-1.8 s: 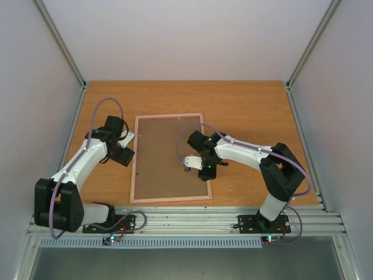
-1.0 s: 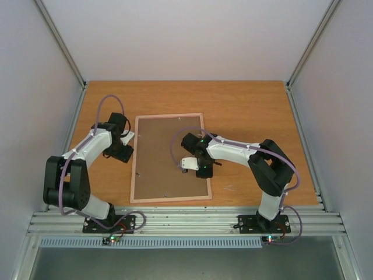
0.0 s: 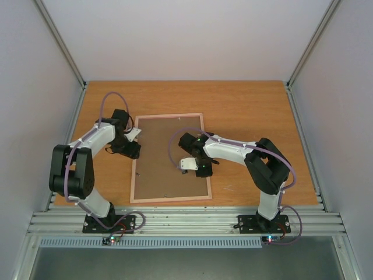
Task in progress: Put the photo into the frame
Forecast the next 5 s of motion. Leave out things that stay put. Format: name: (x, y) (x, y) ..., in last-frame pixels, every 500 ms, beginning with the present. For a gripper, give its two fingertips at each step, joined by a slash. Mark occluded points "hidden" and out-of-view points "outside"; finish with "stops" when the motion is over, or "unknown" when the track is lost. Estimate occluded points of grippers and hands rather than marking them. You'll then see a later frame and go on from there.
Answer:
pink picture frame with photo: (170, 155) (170, 155) (170, 155) (170, 155) (170, 155) (170, 155) (174, 152) (182, 145) (182, 143) (184, 140) (189, 131)
robot's left gripper: (127, 152)/(139, 156) (128, 153)/(138, 158) (130, 149)/(140, 153) (139, 129)/(152, 138) (171, 171)/(170, 189) (184, 189)/(182, 203) (190, 192)/(189, 194) (190, 187)/(190, 189) (191, 183)/(191, 186) (193, 180)/(193, 183) (178, 134)/(184, 158)
robot's right gripper: (204, 174)/(203, 173) (204, 173)/(203, 172) (203, 170)/(200, 165) (213, 138)/(218, 125) (229, 126)/(242, 120) (227, 138)/(237, 138) (224, 138)/(233, 140) (218, 143)/(225, 150) (216, 143)/(219, 150) (210, 140)/(211, 142) (214, 129)/(216, 130)

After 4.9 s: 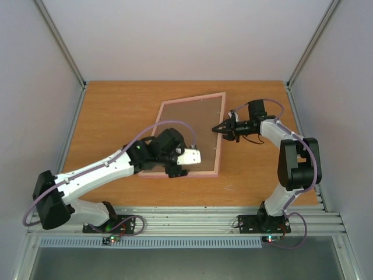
pink picture frame with photo: (186, 134) (203, 116) (214, 104) (201, 123) (190, 132) (181, 137) (178, 140) stops
robot's left gripper: (187, 148)/(189, 169) (137, 119)/(153, 139) (101, 121)/(125, 135) (87, 126)/(113, 132) (85, 127)/(112, 131) (88, 128)/(114, 132) (94, 127)/(118, 132) (107, 112)/(127, 117) (117, 102)/(135, 104) (129, 101)/(145, 105) (131, 108)/(146, 116)
robot's right gripper: (213, 131)/(214, 132) (225, 113)/(228, 112) (234, 110)/(237, 105) (206, 124)/(205, 119) (186, 137)/(184, 133) (183, 163)/(179, 156) (186, 176)/(177, 160) (204, 185)/(198, 164) (214, 201)/(209, 190) (205, 191)/(204, 182) (211, 180)/(212, 172)

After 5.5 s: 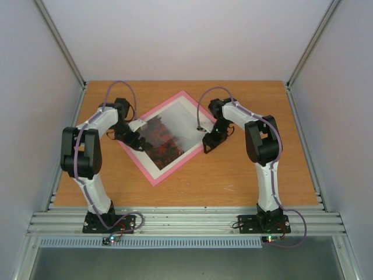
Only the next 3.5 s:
pink picture frame with photo: (170, 135) (166, 131) (166, 131) (174, 139) stops
robot's left gripper: (131, 141)/(144, 149) (121, 123)/(137, 129) (123, 120)/(138, 123) (138, 150)/(151, 155) (140, 153)/(153, 158) (129, 111)/(146, 119) (106, 103)/(126, 108) (106, 132)/(126, 136)
robot's right gripper: (207, 154)/(210, 147) (207, 146)/(212, 142) (203, 152)/(209, 151) (206, 143)/(213, 145) (204, 139)/(210, 142) (224, 117)/(232, 117) (256, 111)/(266, 109) (252, 142)/(262, 139)

